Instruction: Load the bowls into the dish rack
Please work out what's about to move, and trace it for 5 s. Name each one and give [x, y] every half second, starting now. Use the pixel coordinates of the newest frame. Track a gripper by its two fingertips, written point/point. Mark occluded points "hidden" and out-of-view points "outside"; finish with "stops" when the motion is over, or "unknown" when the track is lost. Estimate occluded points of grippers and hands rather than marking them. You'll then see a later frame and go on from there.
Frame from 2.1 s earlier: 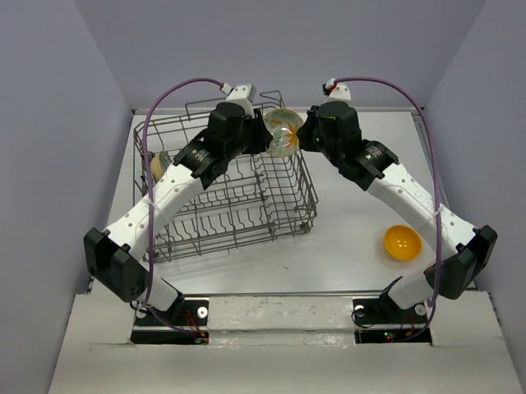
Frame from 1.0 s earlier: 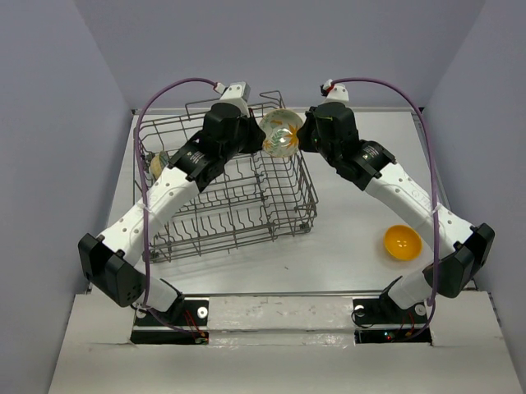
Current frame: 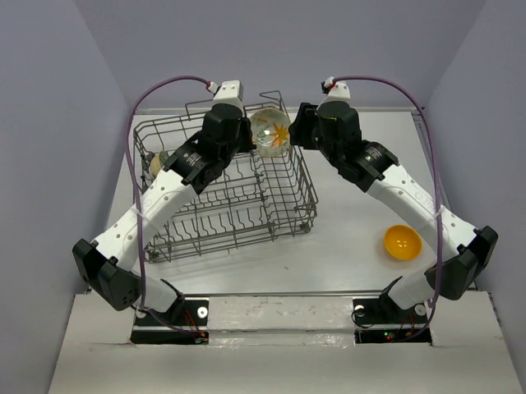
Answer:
white floral bowl: [270, 132] [235, 120] [209, 126] [207, 138] [206, 143] [206, 144] [210, 146] [213, 148] [215, 158] stops
robot's left gripper: [250, 131]/[250, 131] [194, 112]/[194, 112] [202, 131]/[203, 131] [195, 136]/[196, 136] [198, 140]/[198, 140] [199, 142]/[199, 142] [203, 143]/[203, 143] [206, 145]/[207, 145] [210, 148]/[213, 150] [207, 146]/[215, 149] [197, 131]/[208, 134]
robot's right gripper: [290, 127]/[305, 127] [305, 125]/[321, 127] [312, 138]/[328, 140] [312, 142]/[328, 144] [312, 145]/[328, 146] stops

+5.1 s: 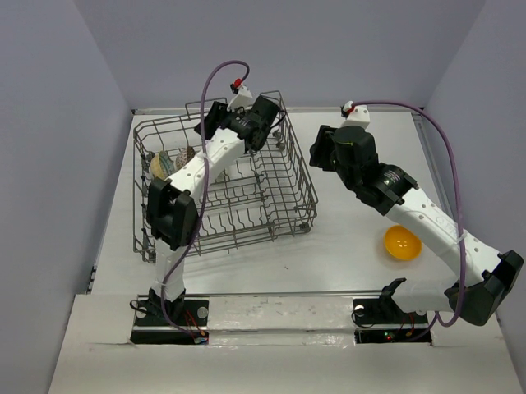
orange bowl: [403, 243] [403, 243] [403, 243] [403, 243] [403, 243] [403, 243] [402, 239] [386, 220] [368, 204] [362, 199] [360, 198]
robot's left gripper: [196, 129]/[208, 131] [181, 129]/[201, 127] [195, 153]/[215, 152] [196, 152]/[216, 151] [197, 152]/[217, 151] [198, 153]/[218, 152] [199, 153]/[218, 152] [204, 155]/[223, 154] [211, 156]/[229, 156] [220, 147]/[238, 148] [236, 127]/[256, 128]
robot's right gripper: [311, 147]/[328, 148] [344, 146]/[364, 150] [387, 178]/[403, 190] [382, 206]/[394, 218] [385, 221]/[397, 235] [384, 229]/[392, 239] [385, 227]/[385, 228] [372, 205]/[373, 205] [348, 190]/[348, 190] [343, 189]/[348, 193] [344, 176]/[352, 184]

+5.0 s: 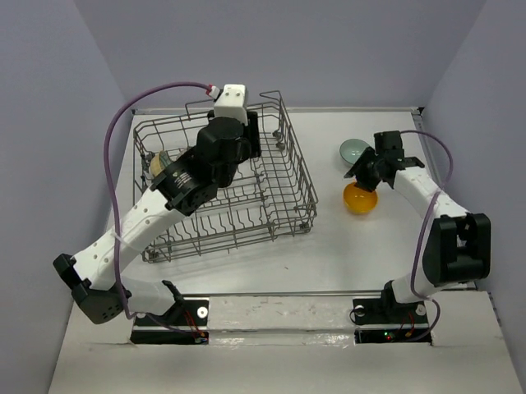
orange bowl: [360, 198] [360, 198] [360, 198] [360, 198] [360, 198] [360, 198] [360, 198] [366, 176] [372, 150] stops
robot's left gripper: [236, 127]/[256, 128] [312, 118]/[333, 124] [357, 151]/[374, 159] [353, 165]/[369, 173] [348, 155]/[364, 163] [344, 155]/[361, 162] [341, 152]/[358, 159] [341, 154]/[358, 161] [339, 147]/[356, 154] [343, 147]/[360, 153] [340, 144]/[355, 148]
robot's right gripper: [344, 176]/[353, 184] [408, 129]/[418, 140] [420, 145]/[431, 157] [391, 185]/[402, 196] [373, 202]/[383, 212] [372, 206]/[381, 215] [372, 208]/[373, 210] [375, 199]/[375, 199] [384, 154]/[384, 154] [380, 159]/[380, 159] [378, 160]/[378, 160]

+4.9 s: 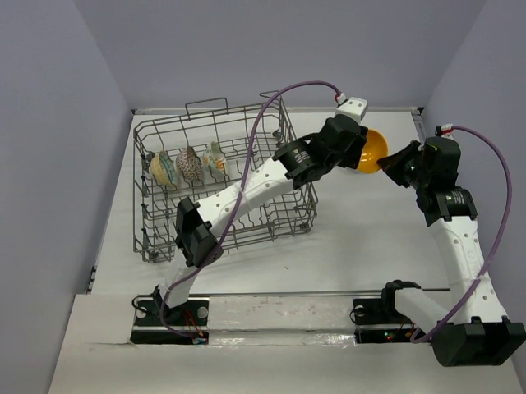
orange bowl: [368, 151] [366, 149] [359, 143] [342, 132] [308, 105] [247, 119] hidden hidden hidden hidden hidden
robot's left gripper: [341, 147]/[357, 152] [342, 144]/[351, 146] [337, 139]/[340, 140] [321, 124]/[324, 125] [290, 98]/[291, 99] [213, 107]/[215, 107] [186, 162]/[188, 161] [179, 170]/[180, 170] stops
robot's right gripper: [378, 161]/[378, 161] [377, 157]/[377, 157] [372, 152]/[372, 152] [358, 135]/[359, 135] [338, 115]/[352, 122] [273, 134]/[291, 134] [301, 138]/[322, 137] [289, 149]/[309, 146] [294, 157]/[305, 155] [297, 158]/[297, 158] [301, 162]/[301, 162]

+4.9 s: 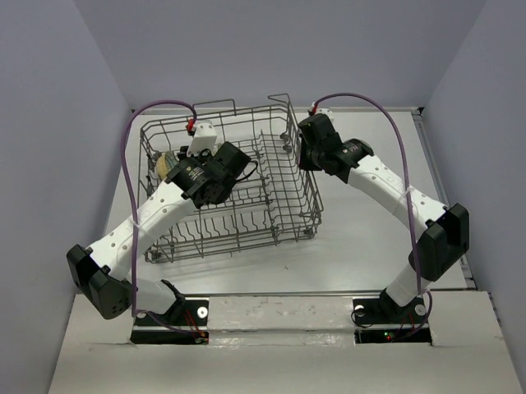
white floral bowl: [221, 159] [227, 151] [228, 135] stops
orange bowl: hidden hidden hidden hidden hidden [153, 144] [155, 146] [157, 150] [157, 154] [161, 156] [163, 157]
gray wire dish rack: [229, 180] [228, 171] [216, 153] stops
yellow bowl with blue stripes: [168, 167] [176, 154] [178, 129] hidden hidden hidden hidden [178, 129] stops
robot's left gripper: [179, 171]/[180, 170] [179, 170]/[181, 170] [166, 170]/[168, 170] [156, 160]/[158, 160] [142, 145]/[143, 145] [137, 137]/[138, 137] [146, 140]/[147, 140] [146, 141]/[147, 142] [146, 147]/[147, 147] [151, 147]/[152, 148] [155, 149]/[156, 150]
robot's right gripper: [300, 162]/[300, 162] [301, 160]/[304, 161] [287, 148]/[290, 150] [281, 147]/[295, 152] [283, 144]/[301, 148] [292, 131]/[311, 135] [297, 134]/[316, 138] [298, 139]/[317, 143] [298, 140]/[317, 144] [300, 143]/[320, 146] [301, 144]/[321, 148]

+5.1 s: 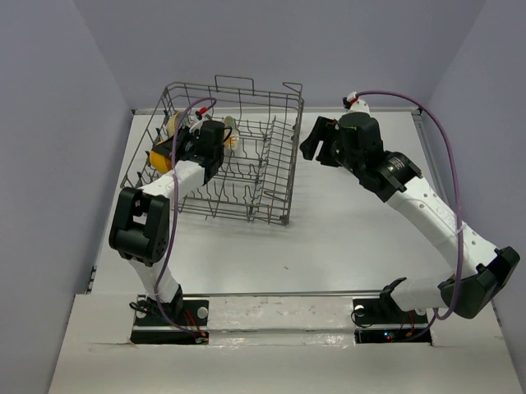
orange bowl: [164, 157] [157, 158] [159, 158] [166, 158] [165, 159] [163, 160] [165, 160] [167, 161] [168, 161] [170, 163] [173, 167]
robot's left gripper: [155, 149]/[156, 150] [148, 148]/[148, 149] [150, 148]/[151, 149] [159, 150]/[160, 150] [159, 149]/[159, 150] [154, 149]/[155, 149] [161, 149]/[161, 149] [166, 150]/[166, 151] [167, 151]/[168, 152] [171, 155]/[171, 156] [174, 159]/[176, 162]
robot's right gripper: [302, 145]/[321, 149] [305, 147]/[325, 150] [305, 148]/[326, 152] [307, 149]/[328, 153] [308, 152]/[329, 155] [310, 152]/[331, 155] [310, 154]/[332, 157] stops

